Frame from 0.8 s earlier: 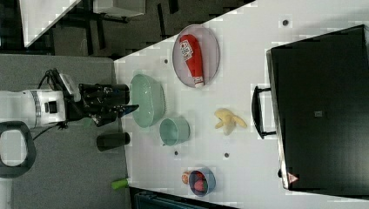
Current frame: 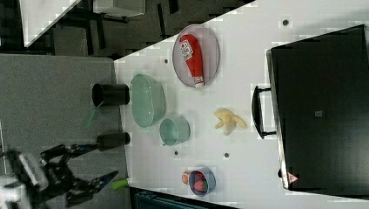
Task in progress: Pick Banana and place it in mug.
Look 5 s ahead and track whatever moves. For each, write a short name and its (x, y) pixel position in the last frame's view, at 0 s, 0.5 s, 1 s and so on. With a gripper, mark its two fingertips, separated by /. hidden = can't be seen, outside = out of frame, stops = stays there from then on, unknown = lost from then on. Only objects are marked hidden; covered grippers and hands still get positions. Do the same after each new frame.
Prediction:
yellow peeled toy banana: (229, 121) (229, 121) (229, 121) (229, 120) (226, 117) (216, 116) (179, 125) (139, 134) (130, 142) (145, 141) (163, 136)
black robot gripper: (118, 171)/(99, 146) (162, 156)/(148, 139) (205, 140)/(197, 133) (230, 129)/(225, 127) (231, 126)/(227, 125) (221, 126)/(217, 125) (184, 135)/(180, 133) (144, 145)/(139, 142) (135, 152)/(131, 148) (148, 149)/(141, 144) (161, 142)/(151, 134)

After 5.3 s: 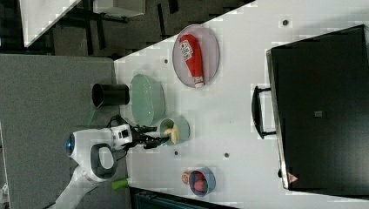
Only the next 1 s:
black robot gripper: (169, 139)/(157, 129) (147, 137)/(134, 120) (126, 136)/(114, 113)

